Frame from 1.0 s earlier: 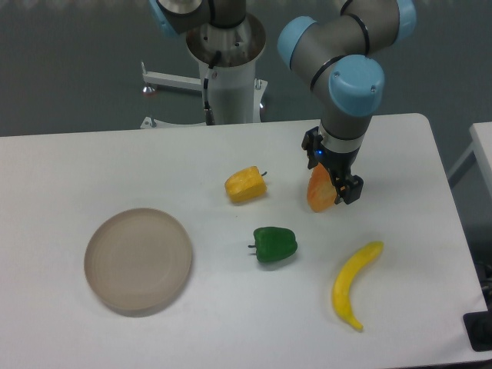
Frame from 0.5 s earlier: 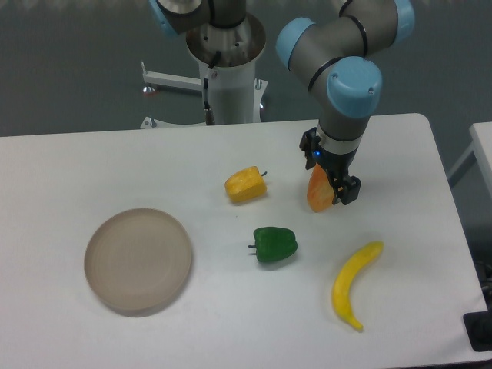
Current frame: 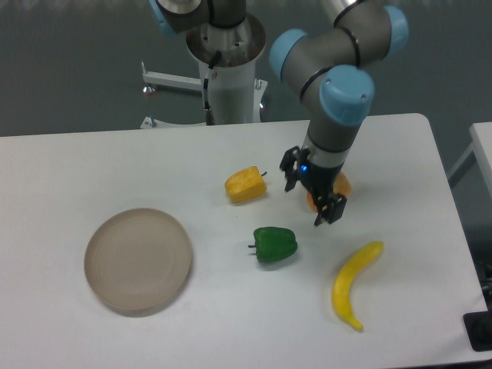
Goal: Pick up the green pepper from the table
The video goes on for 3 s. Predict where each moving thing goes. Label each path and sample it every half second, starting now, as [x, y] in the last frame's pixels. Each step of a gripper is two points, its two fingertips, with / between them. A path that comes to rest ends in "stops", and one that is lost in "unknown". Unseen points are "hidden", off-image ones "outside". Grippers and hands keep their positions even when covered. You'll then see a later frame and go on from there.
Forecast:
green bell pepper: [274, 244] [274, 244] [274, 244] [281, 236] [292, 222] [309, 202] [326, 182]
gripper: [319, 221]/[290, 190] [297, 265]/[275, 231] [292, 261]/[274, 226] [282, 262]/[267, 227] [274, 250]/[271, 242] [316, 206]/[309, 196] [329, 191]/[322, 181]

